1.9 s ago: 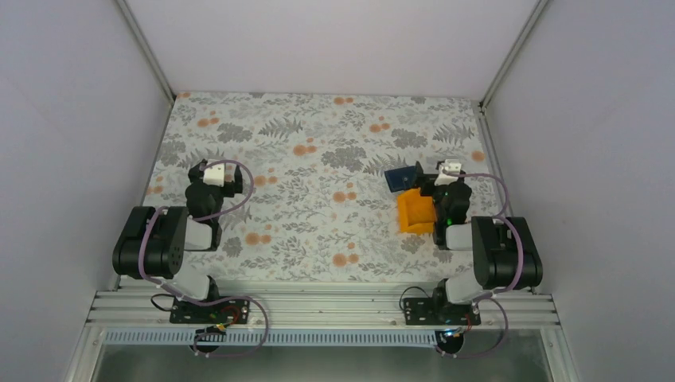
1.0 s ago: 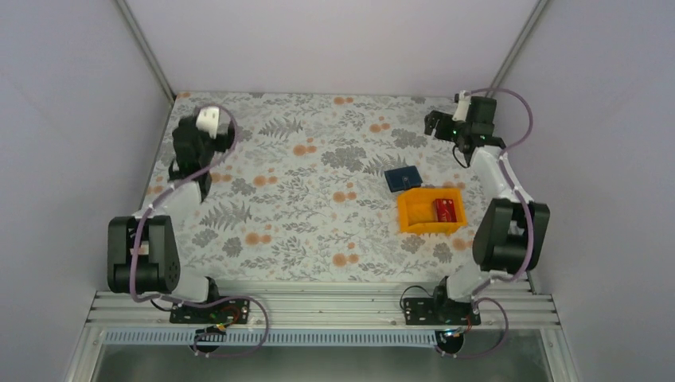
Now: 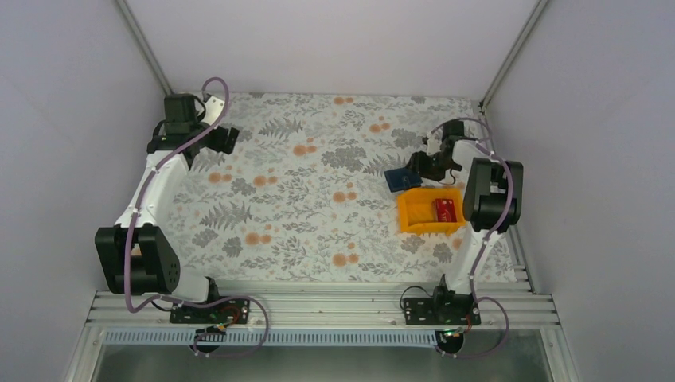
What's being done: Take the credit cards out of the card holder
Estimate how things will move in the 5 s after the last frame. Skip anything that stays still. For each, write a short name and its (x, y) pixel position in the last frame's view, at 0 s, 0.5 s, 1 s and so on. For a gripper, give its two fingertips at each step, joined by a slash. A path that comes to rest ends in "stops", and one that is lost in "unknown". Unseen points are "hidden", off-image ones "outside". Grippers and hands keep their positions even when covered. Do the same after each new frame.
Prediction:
dark blue card holder: (403, 178) (349, 186) (324, 185) (300, 184) (284, 183) (277, 152) (270, 127) (269, 127) (274, 129) (271, 120) (271, 138)
robot's left gripper: (206, 117)/(238, 133) (211, 123)/(241, 140) (252, 157)/(271, 176) (271, 171)/(278, 193) (278, 183)/(279, 187) (268, 147)/(271, 150) (263, 130)/(267, 132) (262, 128)/(266, 130) (269, 133)/(273, 135) (256, 105)/(260, 110) (259, 141)/(261, 148)
robot's right gripper: (404, 170)/(419, 175) (362, 177)/(363, 177) (317, 181)/(318, 181) (294, 177)/(294, 176) (290, 174)/(290, 173) (303, 127)/(316, 119) (268, 133)/(282, 129) (276, 126)/(278, 126) (311, 133)/(313, 132) (309, 131)/(316, 113) (298, 142)/(299, 114)

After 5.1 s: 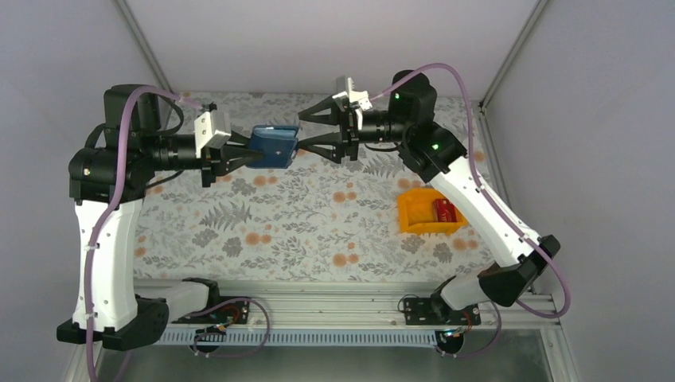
dark blue card holder: (272, 147) (272, 142) (278, 136) (283, 130) (287, 125) (284, 129) (281, 132) (278, 129) (281, 134) (272, 145) (270, 143)
robot's left gripper: (260, 146)/(261, 153) (261, 142)/(263, 149) (264, 157)/(265, 164) (267, 164)/(268, 173) (250, 122)/(272, 149) (261, 117)/(285, 137) (259, 111)/(285, 131) (249, 110)/(273, 127) (274, 133)/(274, 134) (266, 143)/(267, 144) (267, 140)/(267, 142)
robot's right gripper: (299, 145)/(299, 117) (285, 137)/(303, 107) (280, 162)/(291, 125) (281, 167)/(281, 162) (295, 124)/(299, 122) (289, 132)/(293, 131) (283, 132)/(287, 130) (289, 129)/(293, 127) (294, 137)/(298, 131) (305, 158)/(307, 134) (286, 153)/(289, 135)

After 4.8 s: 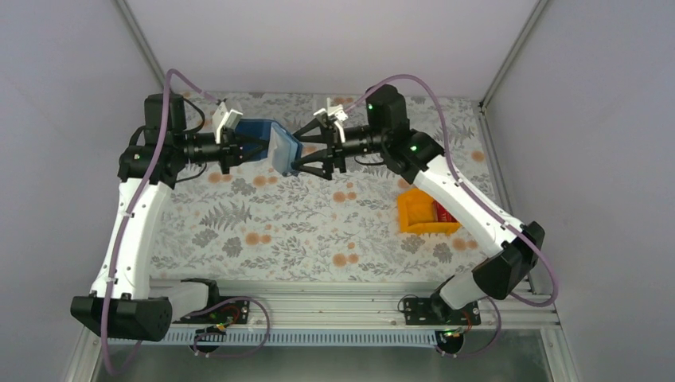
dark blue card holder: (270, 145) (270, 142) (264, 141) (261, 142) (260, 138) (257, 132) (255, 131) (256, 134) (262, 142) (266, 145) (271, 139)
blue credit card: hidden hidden hidden hidden hidden hidden hidden (263, 136) (270, 144) (275, 147) (280, 142)
robot's left gripper: (267, 142)/(267, 143) (266, 140)/(266, 141) (260, 140)/(260, 141) (257, 141)/(258, 142) (254, 139)/(258, 146) (241, 126)/(263, 144) (250, 129)/(270, 147) (249, 135)/(253, 138) (259, 147)/(259, 148) (258, 146)/(258, 147) (244, 132)/(250, 138)
robot's right gripper: (292, 166)/(293, 138) (287, 153)/(293, 134) (290, 155)/(295, 135) (275, 156)/(282, 133) (267, 139)/(268, 136) (271, 134)/(274, 132) (255, 132)/(259, 130) (257, 135)/(261, 133) (276, 143)/(284, 129) (284, 154)/(288, 144) (296, 141)/(298, 138)

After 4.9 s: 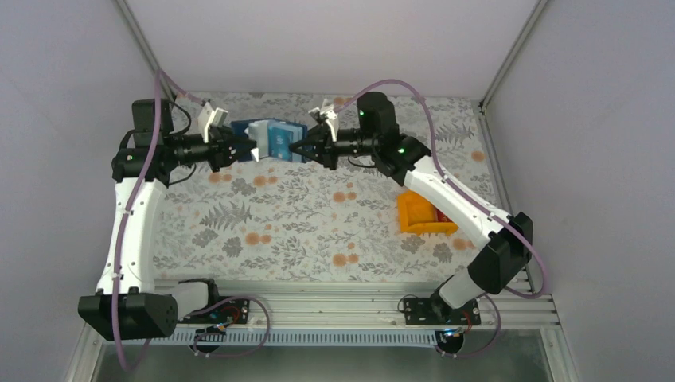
dark blue card holder: (269, 140) (281, 130) (273, 130) (265, 137) (264, 142) (264, 146) (268, 148) (270, 149) (272, 148) stops
robot's left gripper: (251, 138)/(255, 143) (219, 121)/(229, 124) (265, 141)/(270, 145) (252, 140)/(259, 143) (263, 145)/(266, 150) (263, 153)/(264, 154) (265, 155)/(265, 156) (265, 154)/(265, 155) (264, 149)/(265, 155) (265, 146)/(266, 150) (273, 142)/(274, 148)
robot's right gripper: (291, 146)/(292, 143) (316, 117)/(320, 116) (282, 141)/(285, 139) (275, 146)/(278, 143) (276, 150)/(278, 147) (281, 154)/(282, 149) (288, 154)/(289, 146) (294, 152)/(294, 149) (299, 149)/(299, 146) stops

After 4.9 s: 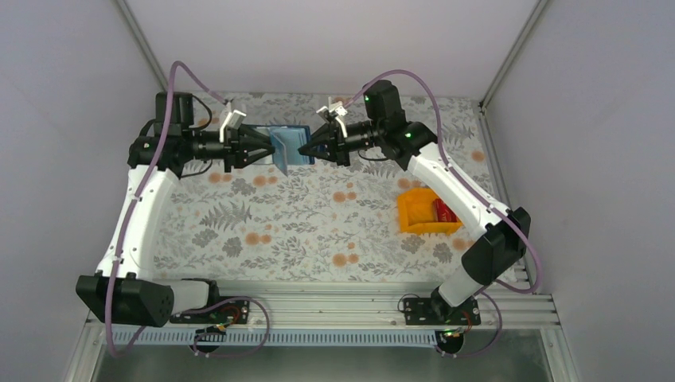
blue credit card: (280, 152) (282, 153) (281, 153) (280, 153) (279, 153) (278, 153) (278, 153) (278, 152) (276, 153) (274, 157) (272, 190)

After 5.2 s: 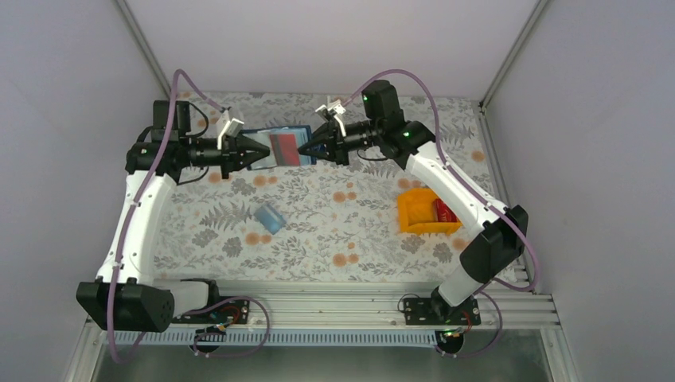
dark blue card holder: (278, 147) (291, 132) (299, 125) (304, 124) (309, 124) (313, 122) (305, 127) (294, 138) (288, 146) (284, 143) (280, 139)
blue credit card: (270, 218) (271, 220) (271, 221) (273, 217) (277, 210) stops
robot's left gripper: (268, 150)/(268, 151) (257, 141)/(262, 150) (253, 211)/(258, 227) (268, 219)/(269, 228) (278, 207)/(280, 215) (281, 203)/(283, 214) (266, 123)/(282, 156) (260, 122)/(282, 144) (274, 142)/(279, 158) (273, 149)/(273, 151) (269, 144)/(270, 145)
robot's right gripper: (300, 150)/(300, 147) (311, 133)/(312, 131) (319, 127)/(321, 126) (320, 129)/(321, 127) (325, 127)/(327, 125) (333, 124)/(335, 123) (331, 127)/(333, 125) (310, 142)/(311, 140) (311, 150)/(310, 147) (317, 147)/(320, 129) (313, 162)/(312, 136)

